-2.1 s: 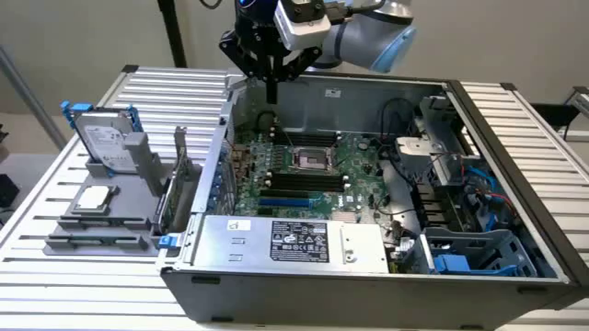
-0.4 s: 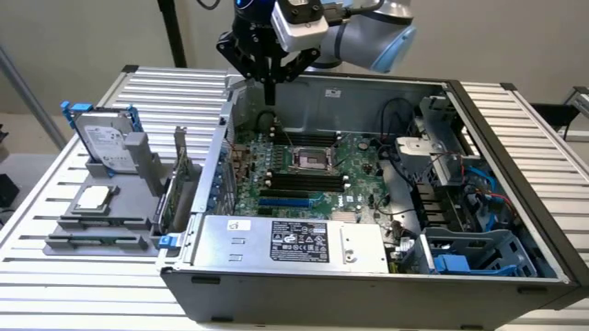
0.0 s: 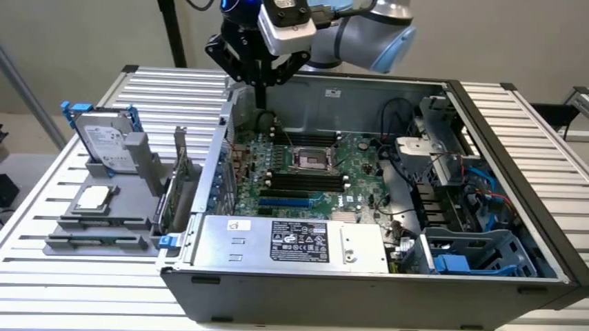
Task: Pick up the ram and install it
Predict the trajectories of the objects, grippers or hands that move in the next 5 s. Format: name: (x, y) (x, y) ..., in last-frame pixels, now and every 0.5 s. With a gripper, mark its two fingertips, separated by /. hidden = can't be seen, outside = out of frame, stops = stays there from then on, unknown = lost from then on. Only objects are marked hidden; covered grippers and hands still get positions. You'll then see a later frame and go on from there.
gripper: (262, 105)/(262, 105) (249, 108)/(249, 108) (237, 111)/(236, 111) (224, 115)/(223, 115) (210, 118)/(210, 118) (196, 121)/(196, 121) (182, 124)/(182, 124) (168, 127)/(168, 127) (153, 131)/(153, 131) (139, 134)/(138, 134) (123, 137)/(123, 137)

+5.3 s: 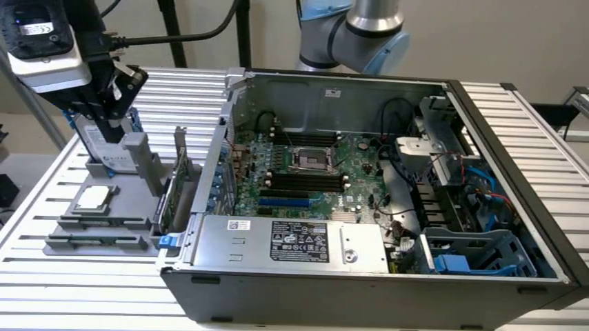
gripper: (115, 139)/(114, 139) (101, 142)/(100, 142) (87, 145)/(86, 145) (75, 149)/(74, 148) (66, 152)/(65, 152) stops

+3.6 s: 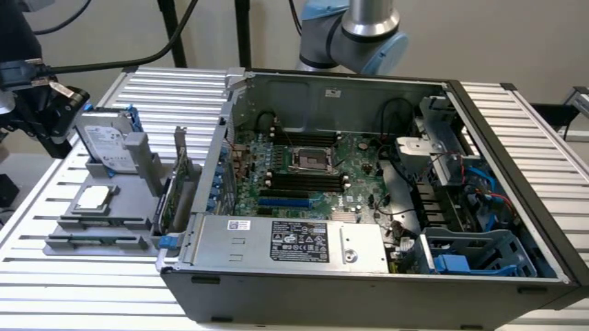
gripper: (64, 153)/(64, 153) (64, 153)/(64, 153) (64, 153)/(63, 153) (64, 154)/(63, 154) (63, 155)/(63, 155) (64, 157)/(63, 157) (64, 158)/(64, 158) (65, 160)/(65, 160) (66, 162)/(66, 162) stops

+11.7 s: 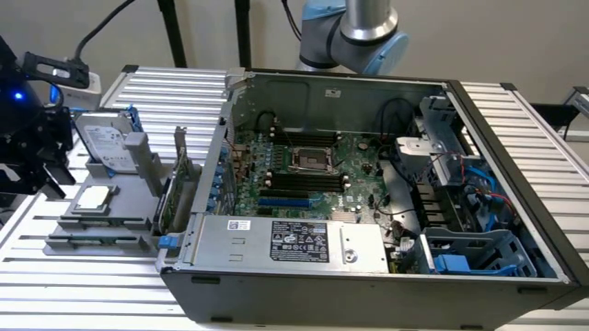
gripper: (67, 183)/(58, 195) (71, 187)/(62, 200) (73, 191)/(65, 204) (76, 195)/(68, 208) (78, 199)/(71, 212) (80, 204)/(73, 217) (83, 209)/(76, 221) (85, 213)/(78, 225) (87, 217)/(80, 229) (89, 221)/(83, 233) (92, 224)/(85, 236)

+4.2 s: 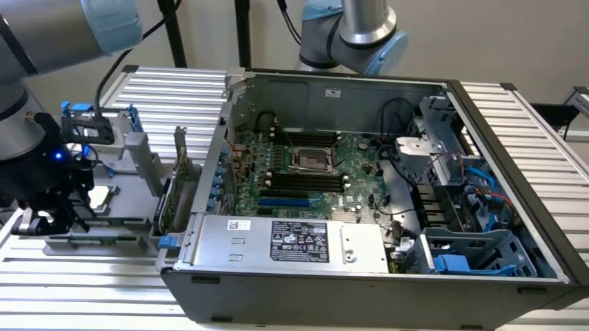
gripper: (88, 218)/(81, 231) (90, 222)/(84, 234) (92, 225)/(86, 238) (95, 229)/(89, 241) (97, 232)/(91, 244) (99, 233)/(93, 245) (100, 234)/(95, 246) (101, 234)/(95, 246) (100, 237)/(97, 244) stops

